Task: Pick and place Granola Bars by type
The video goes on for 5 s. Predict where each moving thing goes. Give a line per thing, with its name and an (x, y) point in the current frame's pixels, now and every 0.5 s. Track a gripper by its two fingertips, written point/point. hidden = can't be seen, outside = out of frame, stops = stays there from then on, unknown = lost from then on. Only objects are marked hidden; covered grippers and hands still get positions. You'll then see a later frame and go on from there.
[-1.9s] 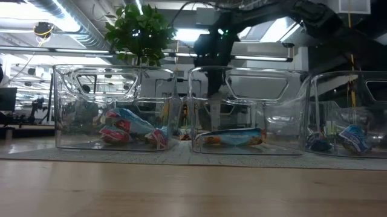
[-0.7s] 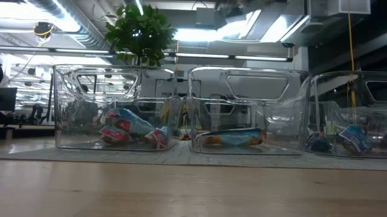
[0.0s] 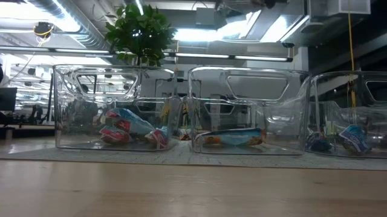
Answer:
orange and green Chewy granola bar: (241, 6) (243, 5) (235, 32) (235, 81) (249, 110) (240, 128) (237, 136) stops
robot's right gripper: outside outside (225, 24)/(225, 24) (220, 71)/(220, 71) (237, 108)/(237, 108) (234, 104)/(232, 106) (219, 69)/(217, 73) (206, 33)/(206, 36) (204, 45)/(205, 48) (201, 50)/(203, 54) (177, 66)/(182, 71)

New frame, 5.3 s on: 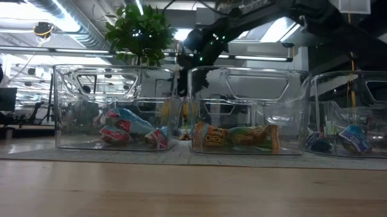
light blue granola bar: (186, 136) (186, 136) (186, 136) hidden hidden hidden (194, 125) (201, 107) (215, 75) (225, 32) (233, 28)
robot's right gripper: (175, 88)/(180, 92) (179, 120)/(185, 122) (177, 122)/(183, 127) (177, 124)/(184, 128) (180, 132)/(187, 134) (183, 133)/(187, 134) (186, 123)/(187, 123) (197, 103)/(197, 103) (212, 72)/(212, 72) (223, 31)/(223, 31) (236, 8)/(236, 8)

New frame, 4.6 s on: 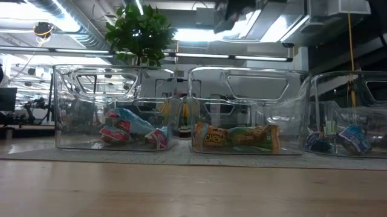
light blue granola bar: (227, 23) (234, 29) (245, 13) (245, 24) (235, 59) (228, 97) (230, 123) (230, 132) stops
robot's left gripper: outside outside outside outside outside/(140, 2) outside/(140, 2) (135, 1)/(139, 4) (135, 1)/(139, 4) (135, 2)/(139, 5) outside outside
robot's right gripper: (225, 22)/(225, 22) (238, 15)/(238, 15) (245, 9)/(245, 9) (252, 1)/(252, 2) (235, 51)/(235, 51) (229, 87)/(229, 87) (227, 116)/(227, 116) (227, 131)/(227, 131) (223, 98)/(221, 100) (253, 36)/(253, 41) (306, 26)/(305, 32)

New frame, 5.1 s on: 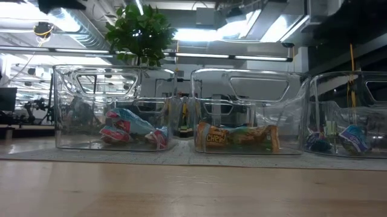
robot's left gripper: (86, 4)/outside (86, 8)/outside (98, 35)/(91, 20) (106, 57)/(101, 48) (108, 65)/(105, 60) stops
robot's right gripper: (310, 28)/(310, 34) (314, 31)/(314, 37) (314, 31)/(314, 37) (314, 31)/(314, 36) (315, 30)/(314, 36) (314, 16)/(311, 22) (326, 22)/(313, 31) (327, 39)/(314, 46) (327, 38)/(314, 47) (322, 41)/(310, 49) (322, 41)/(310, 49)

